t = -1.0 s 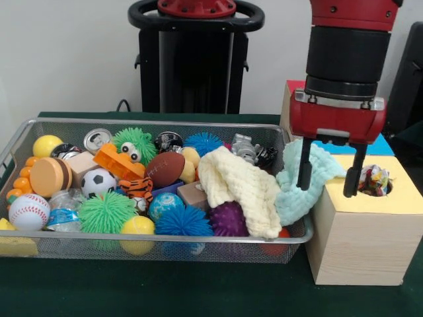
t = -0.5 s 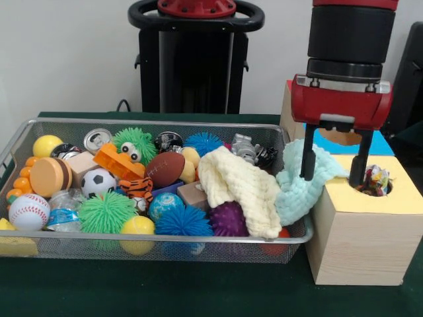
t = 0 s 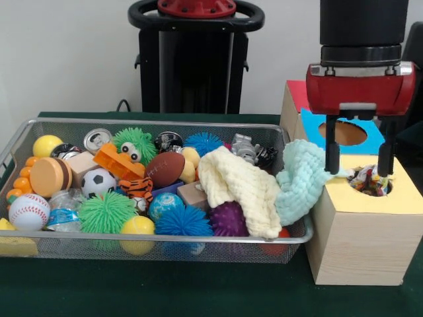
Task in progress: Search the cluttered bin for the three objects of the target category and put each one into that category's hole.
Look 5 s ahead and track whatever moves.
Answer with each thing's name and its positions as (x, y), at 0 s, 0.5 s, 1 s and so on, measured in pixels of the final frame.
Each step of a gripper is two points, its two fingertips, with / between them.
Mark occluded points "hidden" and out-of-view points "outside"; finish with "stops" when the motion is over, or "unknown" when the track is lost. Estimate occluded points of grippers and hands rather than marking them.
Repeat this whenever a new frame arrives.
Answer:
gripper: (371, 173)/(332, 172) (363, 162)/(362, 162) (372, 145)/(372, 145) (368, 153)/(368, 153) (354, 166)/(354, 166) (350, 169)/(350, 169) (349, 168)/(349, 168) (349, 166)/(349, 166) (355, 164)/(355, 164) (367, 170)/(367, 170) (371, 174)/(371, 174)

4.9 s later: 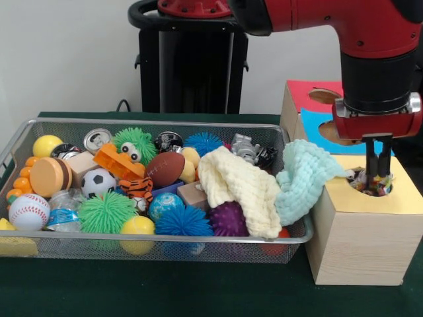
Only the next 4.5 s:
gripper: (372, 174)/(372, 174) (364, 167)/(364, 167) (365, 170)/(365, 170) (374, 193)/(374, 193) (367, 195)/(367, 195) (354, 186)/(354, 186) (358, 171)/(358, 171) (372, 140)/(372, 140) (349, 95)/(349, 95) (324, 83)/(324, 83)

